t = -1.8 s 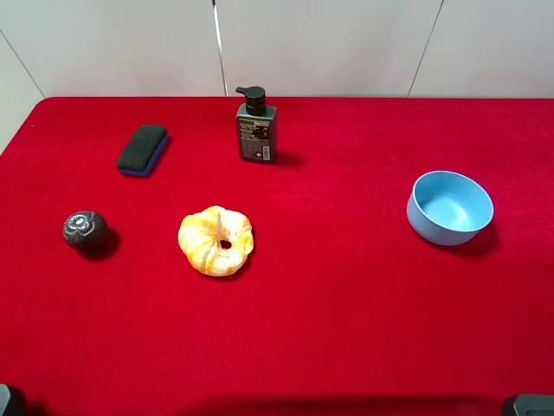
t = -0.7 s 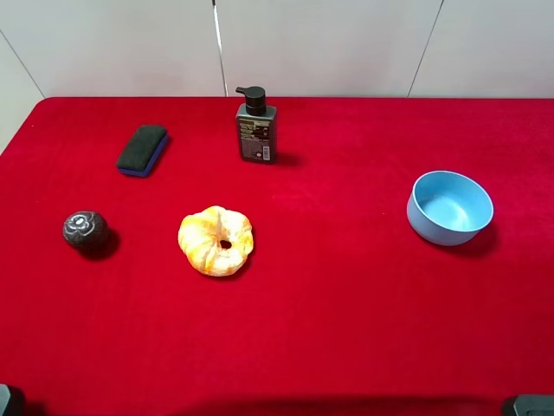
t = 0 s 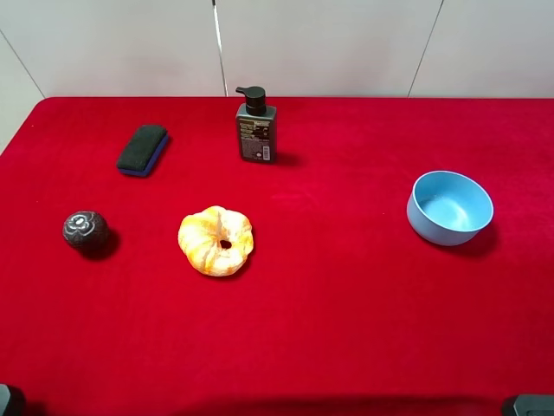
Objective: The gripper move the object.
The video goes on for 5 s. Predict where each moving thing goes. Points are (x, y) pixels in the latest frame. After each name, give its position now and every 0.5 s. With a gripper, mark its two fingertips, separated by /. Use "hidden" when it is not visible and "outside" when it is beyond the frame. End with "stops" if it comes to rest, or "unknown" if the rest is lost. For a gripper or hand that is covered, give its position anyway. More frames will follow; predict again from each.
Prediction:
black robot gripper: outside outside outside (54, 219)/(59, 206) (79, 227)/(85, 214) (92, 235)/(99, 221) (96, 239)/(106, 222) (98, 242)/(109, 223) (100, 242)/(111, 222) stops

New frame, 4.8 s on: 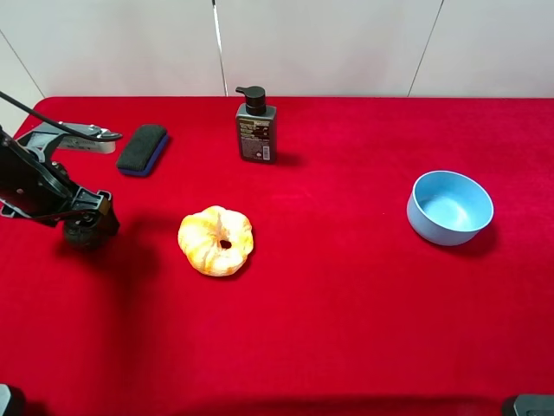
dark purple mangosteen: (87, 231) (83, 228) (80, 226) (77, 224) (65, 219) (53, 225) (78, 212) (114, 193) (164, 192) (226, 189) (284, 188)
black robot gripper: (105, 241)/(116, 223) (100, 238)/(110, 220) (94, 235)/(104, 217) (89, 232)/(98, 214) (80, 228)/(89, 211) (72, 235)/(81, 216) (97, 219)/(104, 201) (133, 201)/(137, 183) (183, 201)/(179, 182) (243, 198)/(230, 179) (299, 199)/(283, 179)

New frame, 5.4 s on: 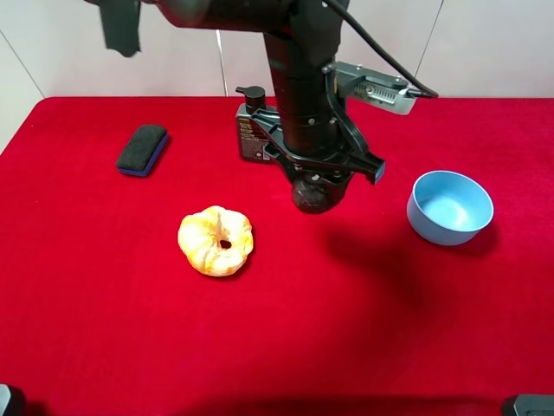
dark purple mangosteen: (315, 192) (328, 198) (340, 203) (350, 209) (357, 214) stops
black robot gripper: (331, 204)/(313, 183) (343, 209)/(326, 189) (356, 215)/(338, 194) (366, 221)/(347, 200) (372, 225)/(352, 205) (375, 228)/(345, 203) (378, 232)/(337, 202) (381, 235)/(330, 200) (368, 231)/(314, 192) (343, 220)/(286, 177) (319, 210)/(258, 162)

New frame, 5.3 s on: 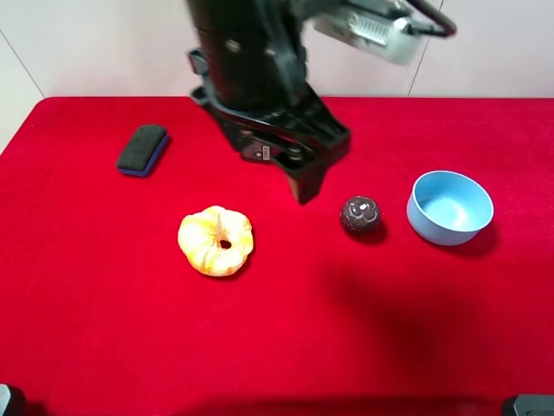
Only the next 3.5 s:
black robot gripper: (303, 204)/(240, 152) (204, 228)/(122, 168) (80, 262)/(35, 158) outside outside outside outside outside

